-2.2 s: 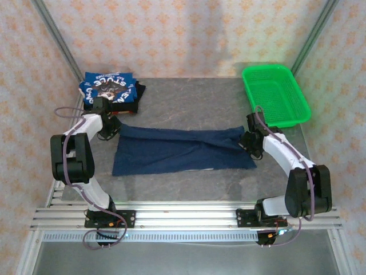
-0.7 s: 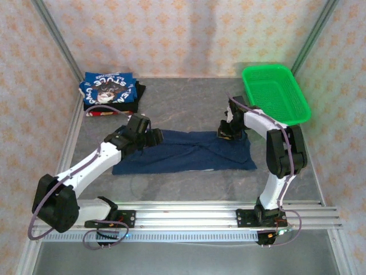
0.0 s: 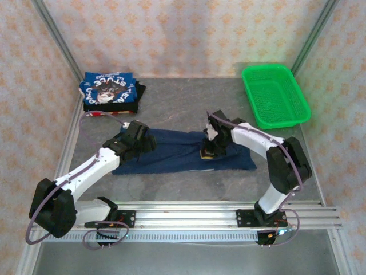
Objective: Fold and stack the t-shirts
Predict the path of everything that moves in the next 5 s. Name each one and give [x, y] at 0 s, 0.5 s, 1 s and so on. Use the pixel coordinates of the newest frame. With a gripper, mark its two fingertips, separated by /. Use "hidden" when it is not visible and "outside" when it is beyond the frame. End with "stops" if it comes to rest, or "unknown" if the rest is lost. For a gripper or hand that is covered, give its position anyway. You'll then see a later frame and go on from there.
navy t-shirt with cartoon print: [182, 151] [182, 151] [183, 152] [185, 154] [185, 154] [185, 154] [183, 152] [177, 146] [173, 142] [175, 142] [179, 141]
left gripper: [153, 151]/[156, 147] [155, 151]/[157, 147] [162, 145]/[164, 142] [168, 139]/[171, 137] [171, 137]/[174, 135] [164, 137]/[167, 135] [150, 142]/[153, 140] [142, 158]/[150, 153] [139, 163]/[154, 154] [139, 155]/[152, 147] [147, 160]/[159, 152]
right gripper: [201, 156]/[205, 158] [203, 143]/[213, 147] [213, 151]/[221, 155] [224, 158]/[229, 163] [226, 157]/[230, 162] [224, 157]/[228, 163] [222, 144]/[225, 149] [210, 117]/[215, 122] [193, 101]/[200, 106] [187, 110]/[197, 114] [193, 110]/[199, 113]

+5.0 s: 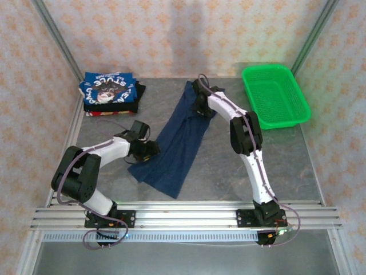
navy t-shirt with cartoon print: [179, 141] [202, 144] [202, 144] [202, 144] [202, 144] [202, 144] [203, 139] [205, 129] [205, 122] [205, 119] [205, 116]
left gripper: [147, 160]/[159, 152] [170, 170]/[184, 162] [158, 176]/[172, 167] [153, 179]/[166, 171] [154, 180]/[165, 174] [157, 180]/[164, 176] [175, 173]/[178, 172] [185, 146]/[188, 144] [184, 123]/[186, 121] [183, 113]/[185, 112] [186, 110]/[188, 108]
right gripper: [193, 110]/[199, 113] [206, 106]/[212, 109] [208, 160]/[219, 167] [208, 184]/[220, 192] [207, 189]/[218, 196] [207, 190]/[213, 195] [208, 182]/[210, 184] [214, 161]/[216, 163] [220, 139]/[222, 141] [222, 124]/[223, 127] [221, 121]/[222, 124]

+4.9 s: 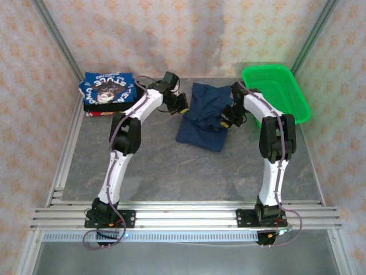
navy t-shirt with cartoon print: [205, 117] [206, 112] [206, 112] [206, 111] [206, 111] [210, 105] [207, 109] [198, 120] [195, 124] [191, 124] [189, 126]
left gripper: [186, 111]/[188, 109] [186, 104]/[188, 102] [180, 94]/[188, 84] [182, 97]/[188, 88] [189, 117]/[192, 114] [194, 112]/[196, 109] [184, 124]/[188, 121] [175, 142]/[178, 140] [173, 150]/[177, 147] [167, 151]/[172, 147] [156, 150]/[165, 142]
right gripper: [221, 123]/[222, 125] [221, 116]/[222, 118] [222, 97]/[229, 105] [218, 99]/[223, 105] [209, 117]/[212, 120] [215, 104]/[217, 107] [213, 98]/[216, 102] [192, 120]/[195, 123] [182, 121]/[185, 124] [188, 115]/[193, 120] [199, 139]/[209, 148]

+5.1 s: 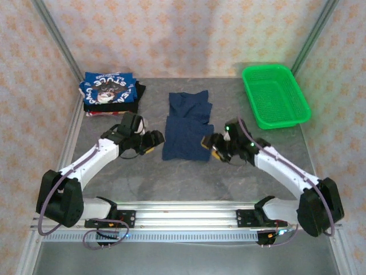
navy t-shirt with cartoon print: [188, 127] [188, 127] [188, 127] [190, 128] [193, 135] [193, 134] [194, 127] [195, 123] [196, 120] stops
left gripper: [153, 150]/[164, 141] [159, 158]/[168, 148] [161, 156]/[169, 147] [165, 156]/[167, 154] [160, 157]/[161, 155] [162, 141]/[164, 139] [169, 113]/[171, 111] [169, 99]/[175, 92] [173, 100]/[181, 92] [184, 118]/[187, 116] [179, 125]/[183, 122]
right gripper: [201, 144]/[212, 154] [202, 154]/[209, 166] [199, 152]/[204, 161] [203, 152]/[205, 155] [207, 160]/[209, 162] [209, 148]/[211, 150] [211, 122]/[214, 125] [213, 102]/[217, 110] [210, 98]/[215, 106] [204, 113]/[206, 116] [205, 112]/[207, 115]

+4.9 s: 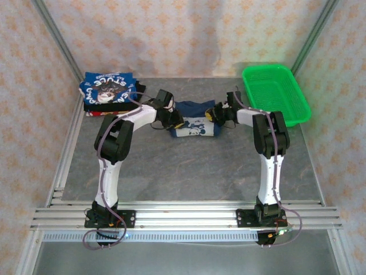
navy t-shirt with cartoon print: [196, 119] [195, 119] [194, 119] [194, 119] [191, 113] [176, 100] [156, 85] [135, 71] [123, 72] [114, 78] [106, 82]
left gripper: [181, 125]/[184, 123] [172, 121]/[180, 116] [166, 118]/[179, 112] [174, 119]/[181, 115] [178, 107]/[181, 105] [167, 92]/[169, 90] [147, 78]/[150, 76] [127, 65]/[130, 62] [112, 64]/[116, 59] [97, 66]/[104, 59] [87, 72]/[97, 63]
right gripper: [205, 113]/[206, 116] [202, 107]/[208, 113] [199, 106]/[209, 117] [202, 118]/[212, 130] [204, 118]/[215, 131] [201, 118]/[213, 131] [198, 117]/[210, 131] [195, 117]/[208, 131] [197, 116]/[211, 130] [201, 115]/[216, 128] [207, 114]/[224, 127]

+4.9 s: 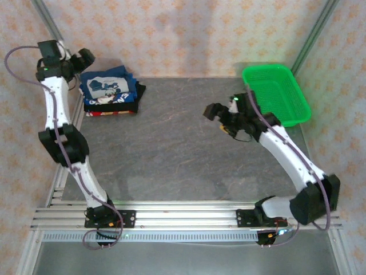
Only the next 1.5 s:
left gripper: [86, 68]/[94, 58] [93, 88]/[108, 82] [101, 108]/[121, 105] [109, 128]/[134, 128]
right gripper: [204, 114]/[220, 127] [220, 116]/[240, 128] [236, 117]/[260, 129] [253, 119]/[280, 131]

